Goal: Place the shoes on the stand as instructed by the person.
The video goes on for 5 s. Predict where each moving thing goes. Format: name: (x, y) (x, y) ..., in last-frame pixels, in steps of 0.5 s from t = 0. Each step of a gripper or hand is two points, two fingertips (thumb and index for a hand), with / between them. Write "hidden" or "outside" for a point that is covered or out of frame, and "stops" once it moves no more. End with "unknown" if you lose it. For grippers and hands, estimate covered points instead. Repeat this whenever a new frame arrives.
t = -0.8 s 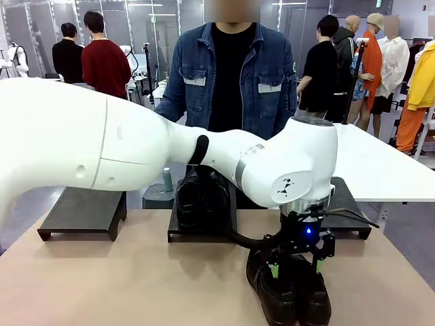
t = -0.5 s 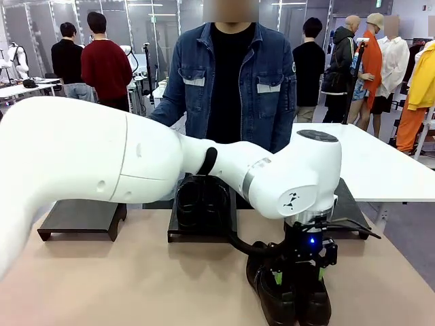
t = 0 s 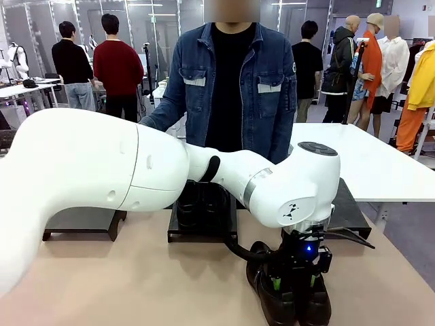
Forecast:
black leather shoe: (272, 285) (272, 285) (249, 251) (227, 216) (169, 210) (147, 219) (137, 209) (87, 180) (66, 181) (71, 180) (71, 189)
black leather shoe: (307, 285) (307, 285) (284, 250) (261, 215) (204, 212) (184, 220) (173, 210) (120, 179) (96, 180) (99, 180) (98, 189)
human hand on the left: outside outside outside (129, 145)/(117, 162) (129, 145)/(118, 162) outside outside (130, 145)/(119, 162) (132, 146)/(121, 162) (142, 153)/(132, 167) (162, 170)/(155, 180)
robot's left gripper: (299, 287)/(289, 288) (294, 289)/(293, 289) (294, 281)/(291, 281) (257, 215)/(254, 215) (178, 207)/(175, 207) (165, 217)/(162, 217) (164, 210)/(161, 210) (91, 178)/(89, 178) (81, 188)/(79, 189) (79, 184)/(77, 184) (82, 196)/(80, 196)

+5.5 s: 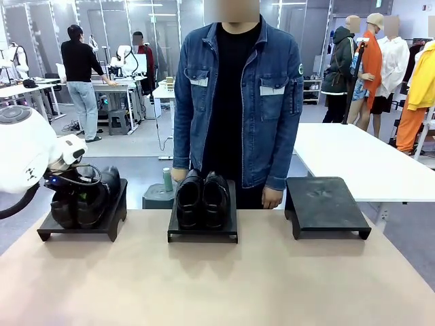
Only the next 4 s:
human hand on the left: (182, 187)/(178, 192) (185, 189)/(181, 194) (186, 190)/(181, 196) (187, 191)/(183, 196) (188, 191)/(184, 196) outside outside outside (175, 196)/(171, 201)
human hand on the right: (263, 204)/(266, 209) (265, 203)/(267, 209) (268, 202)/(271, 208) (270, 202)/(273, 208) (274, 203)/(276, 208) (279, 203)/(281, 208) outside outside (253, 202)/(256, 206)
robot's left gripper: (87, 196)/(73, 196) (84, 184)/(64, 184) (80, 181)/(50, 183) (80, 183)/(50, 185) (80, 182)/(50, 185) (80, 182)/(50, 185) (73, 176)/(44, 182) outside outside

